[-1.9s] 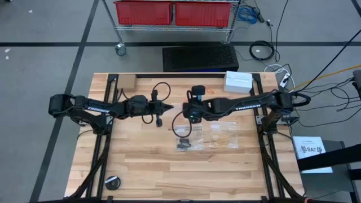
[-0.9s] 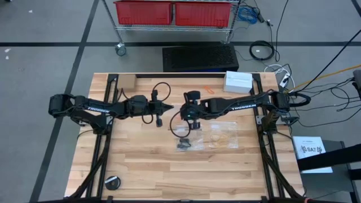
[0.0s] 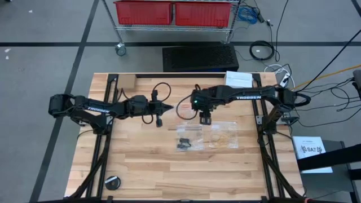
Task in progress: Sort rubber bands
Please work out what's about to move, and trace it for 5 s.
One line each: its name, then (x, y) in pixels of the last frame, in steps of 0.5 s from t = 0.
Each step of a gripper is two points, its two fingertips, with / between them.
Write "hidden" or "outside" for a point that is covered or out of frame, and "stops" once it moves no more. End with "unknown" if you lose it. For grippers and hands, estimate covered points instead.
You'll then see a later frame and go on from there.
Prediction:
robot's right gripper: (201, 114)/(201, 108) (201, 117)/(203, 112) (198, 111)/(199, 108) (191, 110)/(191, 108) (191, 109)/(191, 109) (192, 110)/(192, 110) (195, 106)/(195, 106) (195, 107)/(196, 106) (196, 109)/(198, 103) (203, 95)/(207, 88) (207, 89)/(211, 84)

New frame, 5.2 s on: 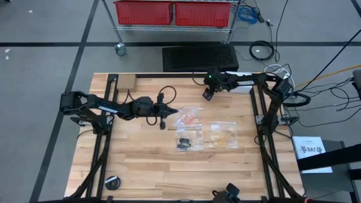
robot's right gripper: (206, 92)/(210, 87) (205, 93)/(205, 93) (191, 105)/(191, 105) (188, 110)/(188, 110) (187, 113)/(187, 111) (187, 112)/(188, 106) (190, 100)/(191, 98) (185, 107)/(185, 107) (184, 112)/(184, 112) (198, 108)/(198, 107) (203, 112)/(204, 106)

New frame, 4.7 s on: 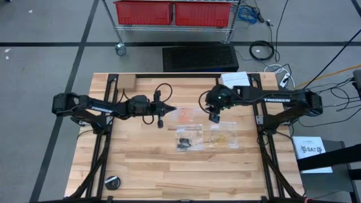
clear bag of orange rubber bands: (184, 115) (184, 116) (184, 114) (180, 110) (174, 105) (168, 100) hidden (164, 101) (179, 109) stops
orange rubber band: (184, 113) (184, 113) (184, 113) (181, 110) (175, 106) (170, 102) hidden hidden hidden hidden hidden
robot's left gripper: (176, 109)/(176, 109) (176, 110)/(176, 110) (178, 109)/(178, 109) (174, 106)/(174, 106) (158, 97)/(158, 97) (165, 93)/(165, 93) (153, 89)/(153, 89) (163, 98)/(163, 99) (184, 108)/(184, 113) (184, 108)/(183, 111) (180, 101)/(180, 104)
robot's right gripper: (205, 109)/(206, 106) (200, 113)/(201, 109) (194, 108)/(194, 108) (196, 101)/(196, 100) (199, 101)/(201, 96) (199, 102)/(201, 97) (200, 102)/(201, 97) (200, 102)/(201, 97) (204, 110)/(206, 106) (194, 110)/(197, 107) (187, 107)/(190, 106)

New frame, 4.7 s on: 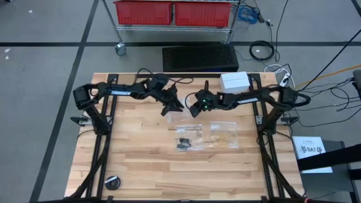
clear bag of orange rubber bands: (179, 111) (179, 110) (180, 110) (181, 109) (182, 110) (184, 111) (186, 112) (188, 113) (189, 112) stops
orange rubber band: hidden hidden (176, 109) (178, 107) (179, 109) (182, 111) (184, 112) (185, 113) (187, 112) stops
robot's left gripper: (183, 108)/(182, 111) (177, 95)/(177, 98) (175, 93)/(175, 96) (182, 95)/(181, 100) (182, 99)/(181, 103) (182, 103)/(182, 103) (184, 107)/(184, 107) (186, 106)/(186, 107) (188, 105)/(188, 105) stops
robot's right gripper: (191, 107)/(194, 105) (186, 109)/(188, 107) (187, 104)/(187, 104) (191, 105)/(191, 105) (191, 106)/(191, 106) (192, 107)/(192, 107) (190, 106)/(191, 103) (188, 105)/(189, 101) stops

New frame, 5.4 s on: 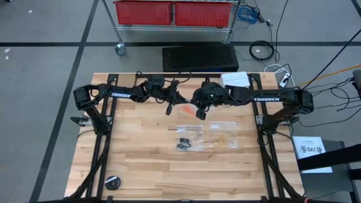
clear bag of orange rubber bands: (191, 109) (188, 103) (188, 105) (190, 106) (187, 106) (178, 104) (175, 99) (175, 97) (171, 104) (165, 115) (157, 121)
orange rubber band: (190, 109) (183, 101) (183, 104) (184, 105) (182, 106) (174, 108) (173, 103) (173, 102) (169, 110) (162, 121) hidden
robot's left gripper: (188, 102)/(188, 102) (187, 98)/(187, 98) (186, 98)/(186, 98) (186, 98)/(186, 98) (184, 96)/(184, 96) (167, 91)/(167, 91) (160, 86)/(162, 90) (167, 97)/(167, 97) (163, 105)/(163, 105) (156, 117)/(156, 117) (144, 127)/(144, 127)
robot's right gripper: (191, 102)/(191, 102) (198, 105)/(198, 105) (205, 105)/(205, 105) (210, 105)/(210, 105) (209, 106)/(210, 103) (209, 107)/(210, 103) (209, 104)/(209, 104) (209, 103)/(209, 103) (212, 104)/(212, 104) stops

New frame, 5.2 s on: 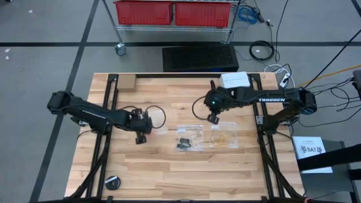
clear bag of black rubber bands: (190, 138) (190, 138) (190, 135) (191, 132) (191, 130) (191, 130) (190, 130) (187, 130) stops
robot's left gripper: (145, 126)/(145, 126) (156, 123)/(156, 123) (160, 130)/(160, 130) (162, 131)/(162, 131) (162, 129)/(162, 129) (177, 132)/(177, 132) (177, 127)/(177, 127) (177, 125)/(177, 125) stops
robot's right gripper: (209, 108)/(209, 108) (196, 126)/(196, 126) (194, 127)/(194, 127) (194, 124)/(194, 124) (192, 120)/(192, 120) (204, 128)/(204, 128) (202, 138)/(202, 138) (197, 139)/(197, 139) (213, 126)/(213, 126) (210, 126)/(210, 126) (208, 124)/(208, 124)

